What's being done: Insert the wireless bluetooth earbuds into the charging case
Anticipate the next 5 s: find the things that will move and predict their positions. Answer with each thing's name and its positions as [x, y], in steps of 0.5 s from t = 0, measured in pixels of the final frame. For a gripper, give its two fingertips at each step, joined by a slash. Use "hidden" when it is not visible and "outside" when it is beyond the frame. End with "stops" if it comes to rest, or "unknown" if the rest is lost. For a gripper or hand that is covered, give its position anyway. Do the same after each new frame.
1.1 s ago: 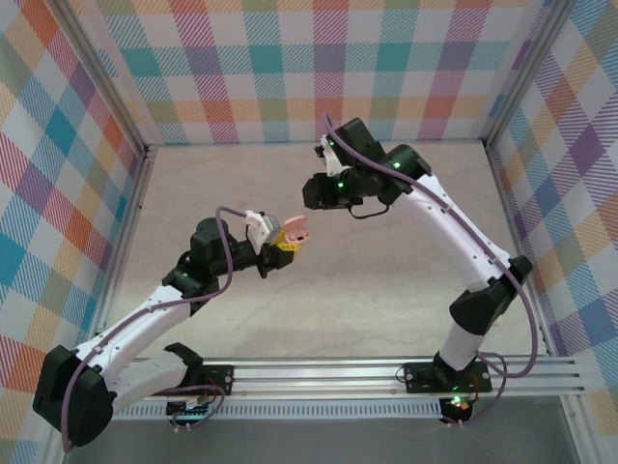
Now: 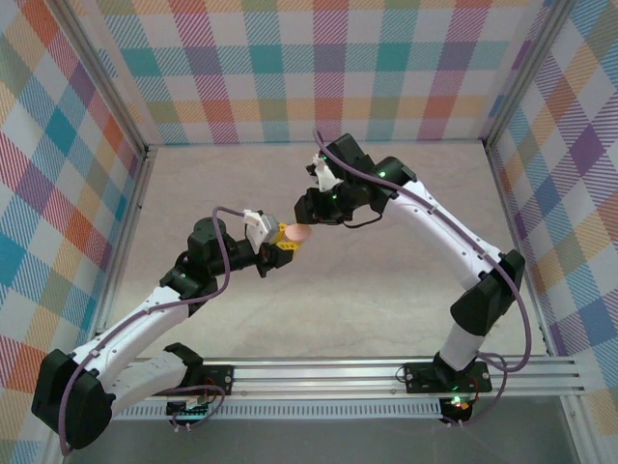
pink earbud charging case: [298, 233] [297, 229] [296, 224] [299, 214] [301, 204] [301, 204] [313, 202] [318, 247] [318, 254] stops
robot's left gripper: [294, 233]/[299, 244] [293, 233]/[299, 243] [293, 226]/[299, 236] [298, 211]/[304, 221] [301, 207]/[306, 216] [301, 207]/[307, 217] [278, 206]/[300, 235] [256, 222]/[286, 239] [251, 227]/[282, 242] [251, 227]/[282, 242] [245, 222]/[277, 237]
robot's right gripper: [297, 220]/[308, 220] [301, 223]/[312, 223] [317, 213]/[329, 221] [301, 201]/[306, 213] [299, 204]/[302, 213] [300, 206]/[302, 212] [311, 204]/[314, 210] [315, 247]/[319, 253] [313, 250]/[319, 256] [315, 250]/[327, 258] [329, 237]/[346, 244]

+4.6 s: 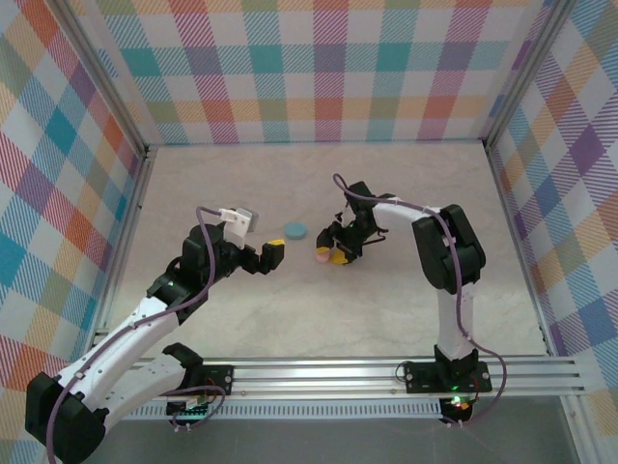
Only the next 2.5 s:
robot's left gripper: [251, 226]/[282, 242] [241, 220]/[274, 233] [205, 222]/[239, 222] [201, 240]/[235, 240] [199, 234]/[231, 234] [200, 232]/[232, 231]
robot's right gripper: [318, 251]/[331, 259] [336, 231]/[355, 237] [387, 222]/[424, 221] [422, 227]/[457, 233] [412, 224]/[445, 227] [414, 221]/[447, 223]

